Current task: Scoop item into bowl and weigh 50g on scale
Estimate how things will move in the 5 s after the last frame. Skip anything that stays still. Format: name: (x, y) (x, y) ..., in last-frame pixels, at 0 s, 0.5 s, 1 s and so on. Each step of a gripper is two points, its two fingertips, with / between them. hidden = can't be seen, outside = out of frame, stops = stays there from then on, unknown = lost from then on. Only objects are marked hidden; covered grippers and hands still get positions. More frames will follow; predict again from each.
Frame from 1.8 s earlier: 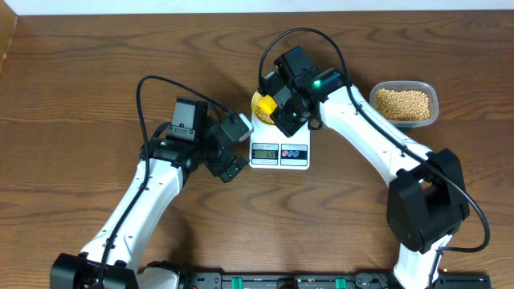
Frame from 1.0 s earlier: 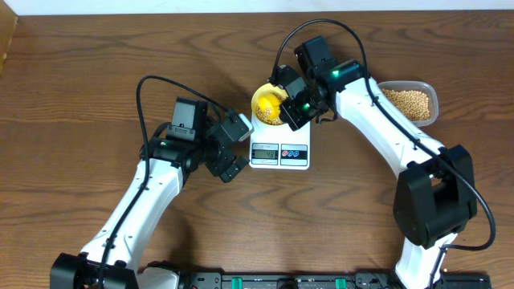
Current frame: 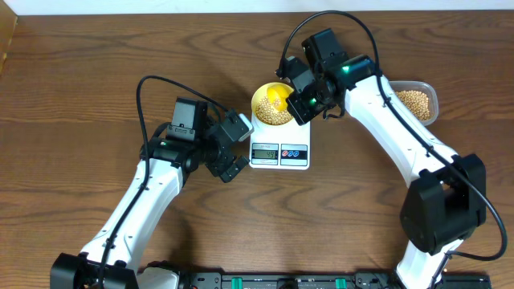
yellow measuring scoop: (285, 96) (283, 96) (282, 96) (284, 95) (285, 93) (286, 92) (286, 91) (285, 91) (284, 91) (280, 91) (288, 85)
robot's right gripper: (289, 110)/(289, 110) (293, 107)/(293, 107) (287, 110)/(287, 110) (290, 107)/(290, 107) (290, 107)/(290, 107) (289, 105)/(289, 105) (290, 105)/(290, 105) (289, 104)/(289, 104) (289, 103)/(289, 103) (285, 103)/(285, 103) (295, 95)/(295, 95)

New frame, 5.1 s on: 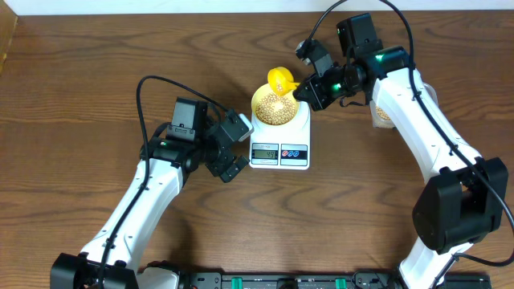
yellow measuring scoop: (291, 83) (289, 86) (288, 88) (287, 90) (286, 91) (286, 93) (289, 94) (289, 95) (286, 98) stops
robot's right gripper: (294, 95)/(294, 95) (296, 95)/(296, 95) (291, 100)/(291, 100) (292, 100)/(292, 100) (289, 103)/(289, 103) (288, 106)/(288, 106) (294, 105)/(294, 105) (294, 106)/(294, 106) (292, 110)/(292, 110) stops

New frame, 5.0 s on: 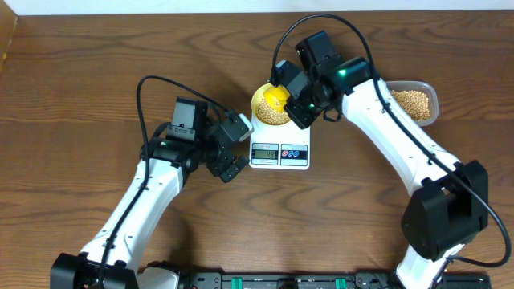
yellow measuring scoop: (284, 99) (289, 95) (294, 92) (286, 97) (282, 98) (306, 77) (379, 59) (414, 67) (416, 91) hidden hidden
robot's right gripper: (289, 111)/(289, 111) (298, 102)/(298, 102) (298, 102)/(298, 102) (288, 110)/(288, 110) (288, 109)/(288, 109) (309, 91)/(309, 91) (380, 58)/(380, 58) (435, 95)/(435, 95) (422, 106)/(422, 106) (417, 107)/(417, 107) (409, 102)/(409, 102)

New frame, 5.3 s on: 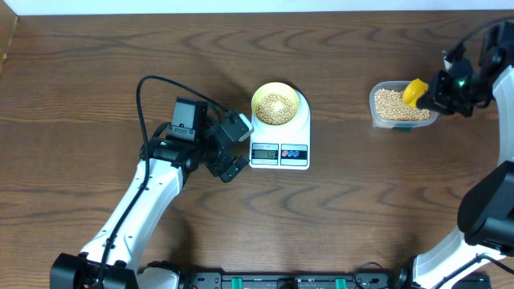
yellow measuring scoop: (423, 96) (433, 101) (426, 110) (426, 116) stops
robot's right gripper: (419, 104)/(419, 104) (427, 110)/(429, 111) (423, 113)/(430, 119) (437, 117)/(454, 141) (451, 107)/(473, 134) (460, 88)/(487, 114) (453, 66)/(488, 89) (447, 56)/(490, 73) (455, 69)/(504, 87) (474, 68)/outside (438, 108)/(500, 107)

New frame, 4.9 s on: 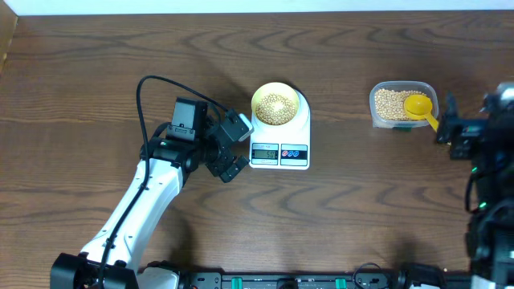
robot's left gripper: (225, 131)/(247, 161) (225, 131)/(247, 161) (225, 131)/(247, 161) (225, 131)/(247, 161) (225, 131)/(247, 161) (225, 131)/(247, 161) (225, 131)/(247, 161) (225, 131)/(247, 161) (210, 120)/(240, 151) (168, 142)/(211, 151) (167, 159)/(209, 167)
robot's right gripper: (445, 98)/(510, 98) (406, 140)/(460, 138) (394, 157)/(444, 155) (390, 162)/(438, 160) stops

